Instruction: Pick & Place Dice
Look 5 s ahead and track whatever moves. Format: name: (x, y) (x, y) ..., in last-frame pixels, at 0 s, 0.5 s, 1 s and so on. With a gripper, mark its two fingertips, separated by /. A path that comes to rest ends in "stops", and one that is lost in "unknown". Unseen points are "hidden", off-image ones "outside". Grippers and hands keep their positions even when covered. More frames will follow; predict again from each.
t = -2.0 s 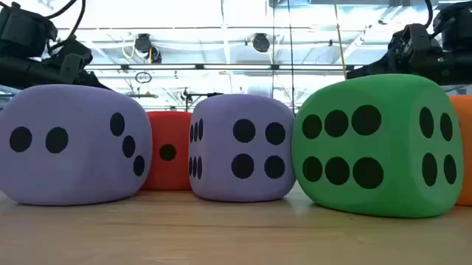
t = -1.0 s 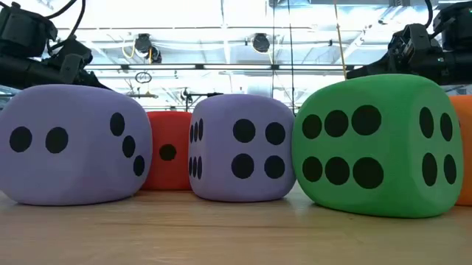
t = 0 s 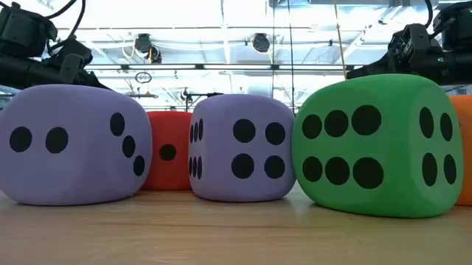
robot's left gripper: (128, 101)/(128, 100) (128, 101)/(128, 100) (128, 101)/(128, 100) (128, 101)/(128, 100) (128, 101)/(128, 100) (128, 101)/(128, 100) (128, 101)/(128, 100) (128, 100)/(128, 100) (130, 90)/(130, 89) (132, 76)/(132, 74) (131, 71)/(131, 70)
robot's right gripper: (348, 92)/(348, 92) (348, 92)/(348, 92) (348, 92)/(348, 92) (348, 92)/(348, 92) (348, 92)/(348, 92) (348, 92)/(348, 92) (348, 92)/(348, 92) (348, 92)/(348, 92) (348, 79)/(348, 79) (347, 78)/(347, 78) (344, 94)/(344, 94)

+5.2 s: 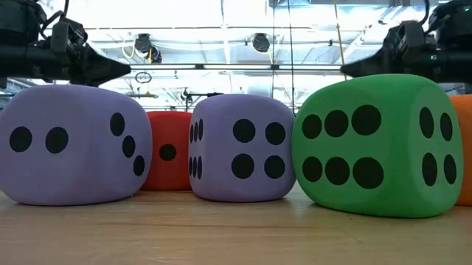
robot's left gripper: (131, 70)/(131, 68) (131, 75)/(131, 74) (131, 76)/(130, 75) (131, 77)/(131, 75) (130, 77)/(129, 76) (129, 76)/(128, 75) (128, 80)/(127, 79) (127, 83)/(127, 81) (127, 84)/(127, 83) (126, 89)/(125, 87) (126, 89)/(125, 87)
robot's right gripper: (342, 79)/(342, 79) (332, 42)/(331, 46) (339, 10)/(318, 34) outside/(325, 34) (435, 35)/(352, 62) (471, 77)/(367, 95) (449, 84)/(352, 99) (454, 101)/(356, 117) (384, 105)/(331, 120) (389, 81)/(331, 103) (399, 118)/(337, 130)

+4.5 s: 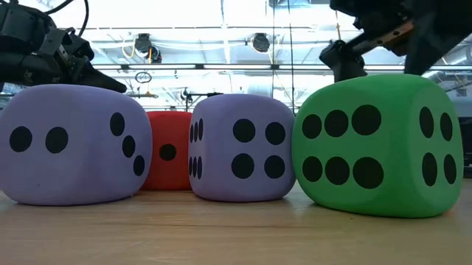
orange foam die: hidden hidden hidden (303, 89) (283, 92) hidden hidden hidden hidden hidden hidden
robot's left gripper: (126, 89)/(125, 87) (126, 89)/(125, 87) (126, 88)/(126, 86) (127, 86)/(126, 85) (126, 90)/(126, 88) (127, 90)/(127, 88) (143, 83)/(143, 83) (220, 79)/(220, 79) (265, 108)/(265, 108) (268, 117)/(269, 117) (267, 126)/(267, 126)
robot's right gripper: (389, 81)/(331, 103) (399, 118)/(337, 130) (392, 123)/(338, 136) (320, 81)/(297, 95) (276, 81)/(278, 85) (279, 125)/(279, 123) (277, 135)/(276, 134) (275, 135)/(274, 133) (273, 132)/(270, 132) (271, 130)/(270, 131) (269, 128)/(269, 130)

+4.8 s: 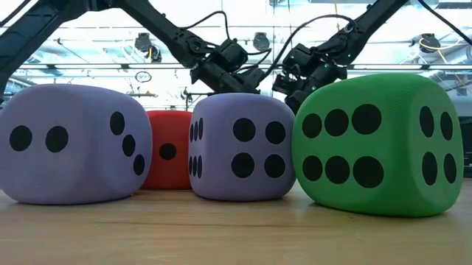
robot's left gripper: (268, 124)/(268, 124) (261, 135)/(261, 135) (265, 119)/(265, 119) (245, 132)/(245, 132) (248, 139)/(248, 139) (249, 140)/(249, 140) (260, 134)/(260, 134) (257, 124)/(257, 124) (257, 139)/(257, 139) (253, 141)/(253, 141) (235, 95)/(235, 95)
robot's right gripper: (269, 129)/(269, 130) (264, 119)/(265, 122) (273, 122)/(276, 123) (290, 126)/(297, 121) (317, 141)/(318, 140) (319, 158)/(319, 158) (311, 157)/(311, 157) (312, 158)/(312, 158) (300, 153)/(300, 153) (298, 156)/(298, 156) (307, 155)/(307, 155)

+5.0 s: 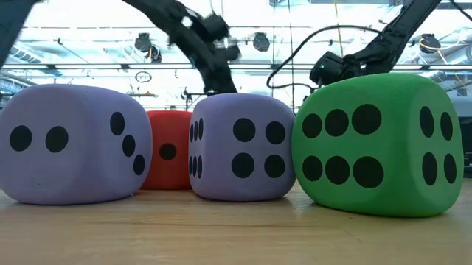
green foam die: (378, 146) (378, 146) (378, 146) (378, 146) (378, 146) (378, 146) (371, 135) (347, 152) (340, 152) (333, 152) (326, 151)
robot's left gripper: (235, 95)/(235, 95) (162, 64)/(162, 64) (148, 78)/(148, 78) (152, 73)/(152, 73) (153, 71)/(153, 70) (151, 72)/(151, 72) (151, 69)/(150, 69) (151, 68)/(151, 68) (150, 66)/(150, 66) (149, 63)/(148, 63) (147, 66)/(146, 66)
robot's right gripper: (307, 155)/(307, 155) (296, 102)/(296, 102) (297, 67)/(298, 69) (326, 46)/(303, 65) (337, 7)/(292, 63) (372, 26)/(302, 86) (393, 124)/(324, 139) (335, 152)/(318, 136) (310, 108)/(290, 106) (318, 39)/(279, 55) (330, 98)/(288, 110)

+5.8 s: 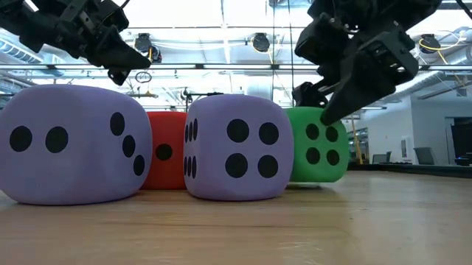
robot's left gripper: (150, 64)/(149, 63) (150, 63)/(150, 63) (150, 64)/(150, 63) (167, 74)/(167, 73) (173, 86)/(173, 85) (198, 79)/(198, 78) (206, 86)/(206, 86) (177, 69)/(177, 69) (166, 59)/(166, 59) (166, 60)/(166, 59) (166, 53)/(166, 53)
robot's right gripper: (308, 118)/(281, 129) (278, 58)/(278, 66) (286, 90)/(292, 93) (277, 108)/(282, 106) (279, 127)/(281, 124) (280, 131)/(282, 126) (280, 115)/(287, 110) (289, 54)/(290, 63) (304, 75)/(304, 75) (312, 83)/(312, 83) (320, 84)/(320, 84)

